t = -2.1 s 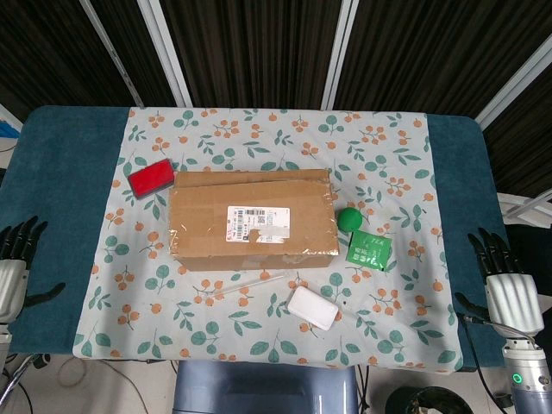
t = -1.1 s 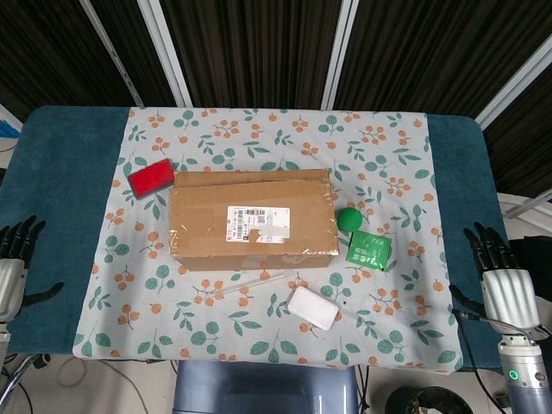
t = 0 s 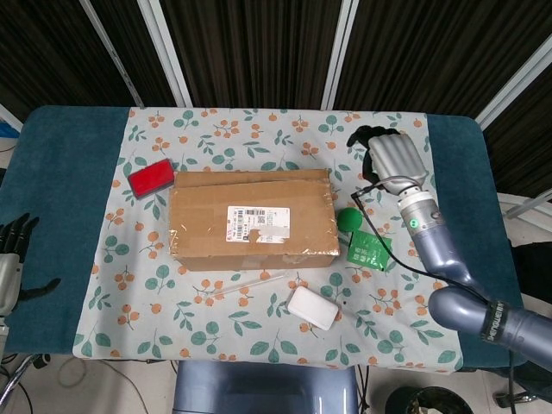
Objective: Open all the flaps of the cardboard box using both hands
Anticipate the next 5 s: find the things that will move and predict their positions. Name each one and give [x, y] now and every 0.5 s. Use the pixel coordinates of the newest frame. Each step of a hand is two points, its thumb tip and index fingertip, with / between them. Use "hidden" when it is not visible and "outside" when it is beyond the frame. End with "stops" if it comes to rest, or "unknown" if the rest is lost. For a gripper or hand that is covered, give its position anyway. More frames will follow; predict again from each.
brown cardboard box: [254, 220] [254, 220] [254, 220] [253, 220] [252, 221] [251, 221] [250, 221] [250, 221] [250, 222] [251, 222] [251, 237]
right robot hand: [369, 155]/[348, 145] [323, 161]/[304, 154] [312, 174]/[298, 173] [302, 180]/[290, 179] [291, 178]/[279, 177] [288, 177]/[276, 178] [296, 183]/[285, 185] [301, 194]/[291, 196] [301, 207]/[294, 210] [301, 230]/[295, 237] [307, 249]/[302, 259]

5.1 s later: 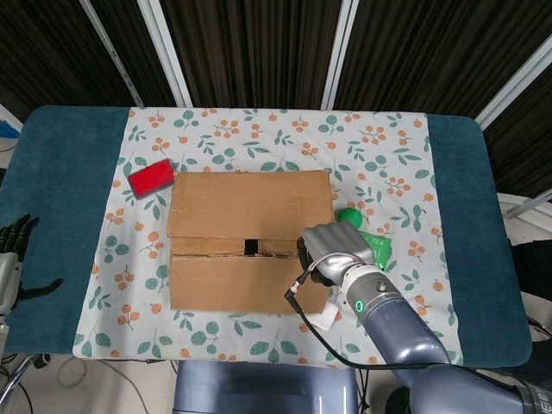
brown cardboard box: [251, 241] [252, 241] [252, 241] [252, 241] [252, 241] [252, 241] [252, 241] [252, 239] [252, 226] [252, 222] [252, 240]
left robot hand: [62, 279]/[39, 218] [59, 279]/[36, 218] [61, 275]/[40, 214] [90, 259]/[78, 195] [153, 230]/[156, 165] [181, 240]/[193, 178] [188, 236]/[200, 177] [185, 206]/[198, 150] [180, 154]/[194, 103] [180, 134]/[196, 85] [171, 148]/[185, 96]
right robot hand: [309, 253]/[304, 263] [340, 230]/[333, 223] [412, 229]/[407, 164] [467, 251]/[485, 192] [461, 255]/[483, 198] [461, 253]/[485, 197] [461, 253]/[487, 197] [463, 253]/[492, 196] [468, 250]/[501, 194] [472, 249]/[508, 194] [472, 250]/[507, 194]

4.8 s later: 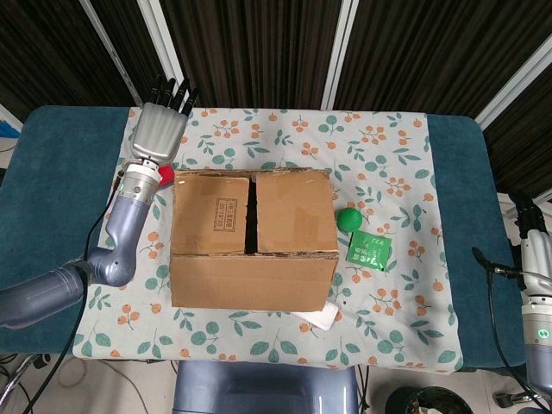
left robot hand: [181, 138]/[198, 89] [157, 164]/[166, 106] [68, 243]/[50, 185] [54, 258]/[30, 203] [54, 262]/[28, 207] [55, 262]/[30, 208] [57, 263]/[31, 209] [58, 263]/[32, 209] [61, 264]/[34, 211] stops
right robot hand: [474, 249]/[510, 194] [470, 251]/[504, 195] [450, 230]/[470, 167] [388, 184]/[372, 158] [306, 196]/[285, 184] [261, 211]/[244, 204] [253, 216]/[235, 215] [254, 217]/[241, 223] [256, 208]/[247, 221] [250, 176]/[254, 213] [253, 166]/[261, 206]

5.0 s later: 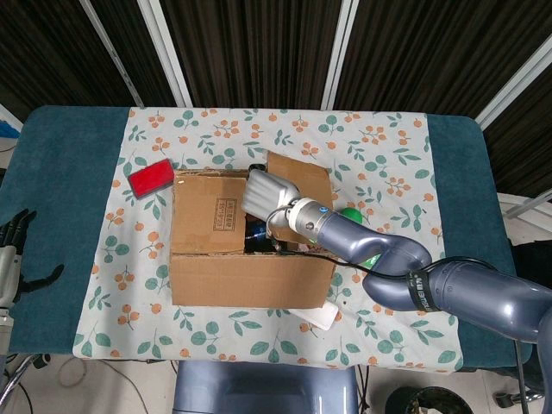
brown cardboard box: [253, 235] [254, 232] [259, 229] [259, 229] [261, 228] stops
left robot hand: [63, 265]/[36, 211] [62, 265]/[35, 211] [63, 266]/[37, 212] [63, 266]/[37, 212] [64, 266]/[38, 213] [64, 267]/[38, 213] [63, 267]/[38, 213] [63, 269]/[39, 213] [79, 259]/[66, 200] [136, 213]/[154, 168] [229, 201]/[260, 179]
right robot hand: [253, 166]/[261, 206] [262, 155]/[267, 197] [284, 143]/[284, 184] [295, 132]/[292, 177] [312, 122]/[305, 166] [347, 113]/[332, 155] [398, 117]/[373, 154] [417, 164]/[402, 138] [486, 239]/[504, 186] [499, 257]/[521, 204] [495, 253]/[526, 203]

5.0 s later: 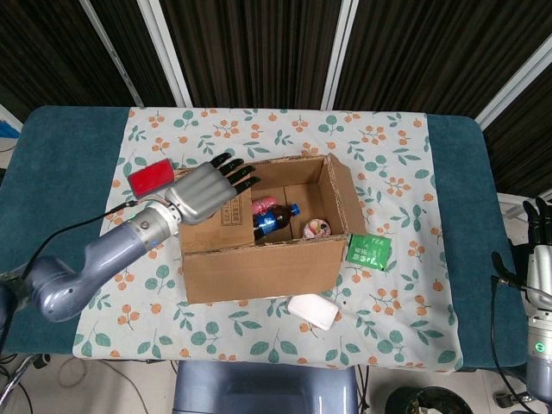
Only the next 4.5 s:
brown cardboard box: [266, 228] [266, 228] [265, 228] [263, 230] [259, 233] [258, 234] [257, 234] [256, 235] [249, 236] [243, 238]
left robot hand: [229, 201]/[260, 179] [260, 213]/[277, 197] [283, 201]/[272, 207] [278, 208]/[261, 217] [273, 209]/[255, 218] [265, 204]/[246, 217] [253, 200]/[231, 217] [225, 205]/[201, 223] [182, 216]/[158, 239] [157, 224]/[130, 251]

